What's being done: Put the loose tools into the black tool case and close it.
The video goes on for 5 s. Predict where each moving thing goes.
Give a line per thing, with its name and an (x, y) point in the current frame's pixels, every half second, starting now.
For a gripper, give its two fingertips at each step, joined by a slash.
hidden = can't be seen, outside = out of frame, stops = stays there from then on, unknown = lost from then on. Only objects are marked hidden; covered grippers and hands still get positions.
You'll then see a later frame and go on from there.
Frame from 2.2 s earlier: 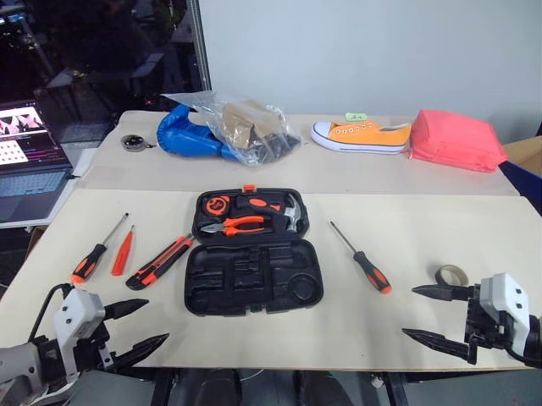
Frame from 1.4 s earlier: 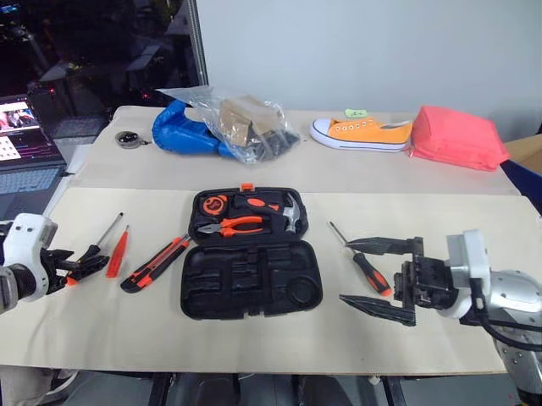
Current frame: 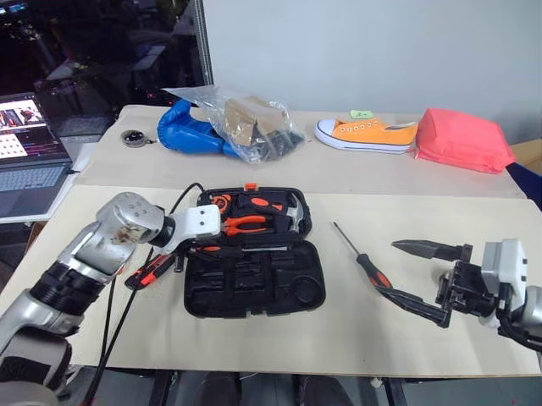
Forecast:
black and orange screwdriver: (368, 265) (369, 265) (368, 265) (365, 264) (361, 263) (366, 262) (336, 250) (285, 257) (266, 265) stops
orange voltage tester pen: (124, 250) hidden (126, 251) (126, 251) (122, 253) (122, 252) (113, 256) stops
left gripper: (212, 247)/(213, 255) (213, 246)/(216, 258) (223, 246)/(226, 259) (236, 250)/(239, 256) (237, 247)/(240, 264) (245, 248)/(255, 292) (213, 250)/(229, 290) (165, 275)/(181, 318) (144, 288)/(159, 333) (149, 287)/(163, 331) (154, 286)/(167, 330)
right gripper: (391, 244)/(374, 287) (393, 242)/(377, 285) (389, 238)/(373, 280) (386, 239)/(366, 277) (384, 247)/(362, 273) (375, 251)/(358, 265) (337, 245)/(333, 257) (295, 252)/(294, 263) (284, 259)/(283, 270) (283, 259)/(282, 270) (273, 252)/(274, 262)

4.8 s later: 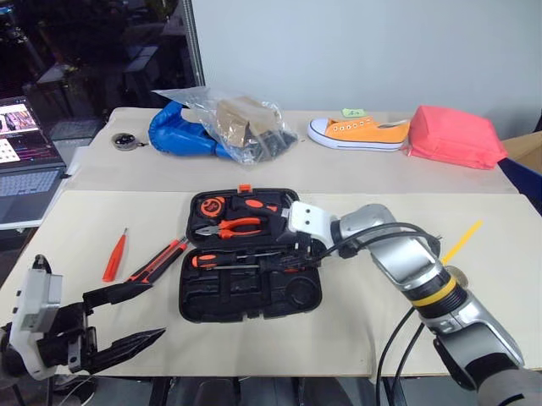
orange voltage tester pen: (115, 256) (118, 255) (109, 261) (116, 260) (121, 257) (120, 254) (128, 250) (173, 239) (222, 268) (229, 276) (227, 277)
left gripper: (153, 285)/(166, 329) (156, 288)/(168, 332) (167, 284)/(179, 328) (169, 286)/(185, 325) (165, 276)/(183, 312) (133, 248)/(159, 272) (121, 251)/(148, 255) (167, 240)/(174, 247) (209, 266)/(211, 275) (215, 272)/(217, 282) (212, 268)/(215, 285)
right gripper: (280, 257)/(279, 269) (261, 245)/(266, 250) (260, 261)/(260, 265) (260, 263)/(260, 267) (270, 254)/(270, 262) (296, 229)/(291, 250) (321, 236)/(312, 281) (330, 238)/(319, 285) (348, 250)/(337, 296) stops

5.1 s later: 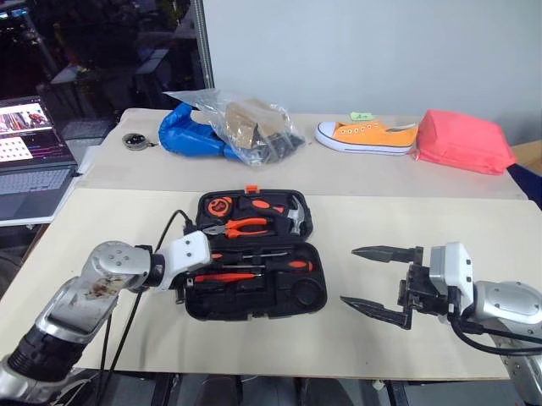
orange and black utility knife: (160, 264) (163, 263) (164, 262) (164, 262) (164, 262) (164, 262) (161, 264) (160, 264) (159, 265) (164, 262) (198, 255)
left gripper: (212, 266)/(214, 285) (222, 268)/(224, 271) (226, 263)/(228, 266) (226, 271)/(228, 275) (229, 278)/(232, 281) (236, 277)/(239, 281) (238, 274)/(240, 277) (214, 267)/(220, 274) (184, 260)/(195, 270) (165, 250)/(178, 265) (198, 246)/(202, 265)
right gripper: (351, 251)/(340, 297) (350, 247)/(339, 293) (350, 244)/(339, 290) (349, 245)/(338, 291) (349, 247)/(338, 293) (348, 249)/(338, 294) (348, 250)/(337, 295) (346, 253)/(336, 299) (345, 256)/(335, 302) (348, 258)/(339, 305) (365, 259)/(359, 307)

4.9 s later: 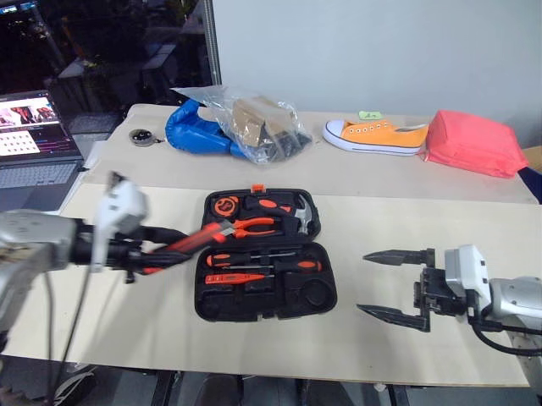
orange and black utility knife: (186, 246) (242, 293) (247, 298) (249, 300) (257, 296) (257, 297) (257, 296) (257, 301) stops
left gripper: (188, 236)/(192, 255) (236, 286)/(243, 302) (240, 289)/(249, 307) (241, 291)/(251, 309) (246, 273)/(257, 307) (249, 272)/(250, 291) (255, 288)/(257, 293) (245, 255)/(243, 276) (256, 243)/(259, 287) (271, 244)/(279, 293) (274, 245)/(283, 294)
right gripper: (362, 258)/(356, 305) (373, 264)/(371, 314) (368, 262)/(364, 311) (361, 260)/(357, 310) (359, 257)/(356, 308) (362, 257)/(358, 306) (365, 256)/(359, 304) (413, 256)/(392, 288) (445, 261)/(418, 284) (458, 270)/(431, 288) (445, 276)/(441, 282)

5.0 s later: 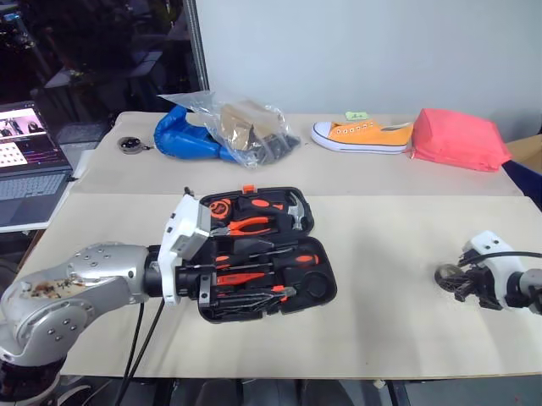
black and orange screwdriver: (275, 263) (274, 262) (278, 263) (278, 265) (279, 265) (274, 265) (271, 262) (271, 264) (271, 267) (277, 275) hidden
orange and black utility knife: (255, 300) (252, 300) (257, 300) (256, 302) (256, 301) (251, 303) (249, 299) (245, 298) (240, 295) (243, 304) hidden
roll of black tape: (451, 277) (371, 261) (317, 283) (318, 288) (318, 290) (314, 291) (310, 287) (307, 292) (302, 299) (309, 310) hidden
black tool case: (262, 255) (259, 255) (263, 255) (263, 256) (264, 255) (259, 256) (257, 254) (257, 258) (257, 264) (264, 280) (267, 284)
left gripper: (274, 245)/(283, 294) (252, 250)/(262, 297) (212, 272)/(224, 321) (207, 269)/(222, 314) (171, 236)/(201, 250) (202, 214)/(206, 220) (196, 211)/(200, 219) (194, 218)/(197, 225) (190, 227)/(193, 233) (181, 257)/(186, 272) (195, 287)/(198, 315)
right gripper: (445, 276)/(441, 282) (370, 266)/(367, 273) (317, 293)/(313, 299) (312, 289)/(312, 303) (303, 223)/(297, 240) (305, 200)/(304, 206) (303, 200)/(302, 206) (315, 218)/(313, 223) (329, 240)/(326, 246) (340, 277)/(338, 284) (331, 315)/(329, 321)

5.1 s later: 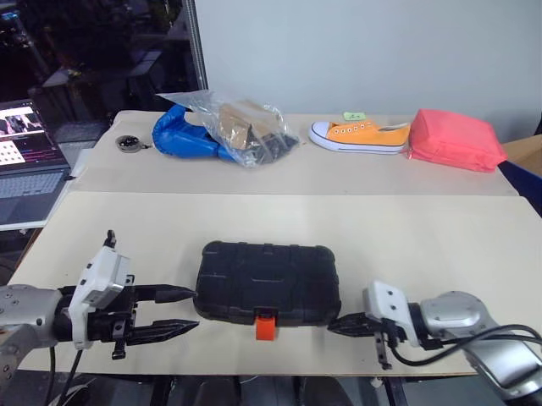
black tool case: (268, 284) (237, 248) (234, 244) (234, 244) (235, 244) (230, 244) (228, 244) stops
left gripper: (197, 293)/(200, 323) (213, 278)/(219, 306) (220, 263)/(236, 300) (217, 268)/(233, 304) (217, 271)/(232, 308) (216, 270)/(231, 307) (216, 271)/(232, 308) (216, 270)/(232, 308) (215, 268)/(231, 306) stops
right gripper: (329, 323)/(327, 328) (306, 241)/(302, 248) (309, 252)/(298, 272) (288, 258)/(274, 275) (274, 260)/(258, 276) (264, 263)/(256, 270) (264, 258)/(255, 273) (265, 255)/(257, 271) (262, 257)/(258, 263) (267, 266)/(265, 270) (252, 254)/(251, 257)

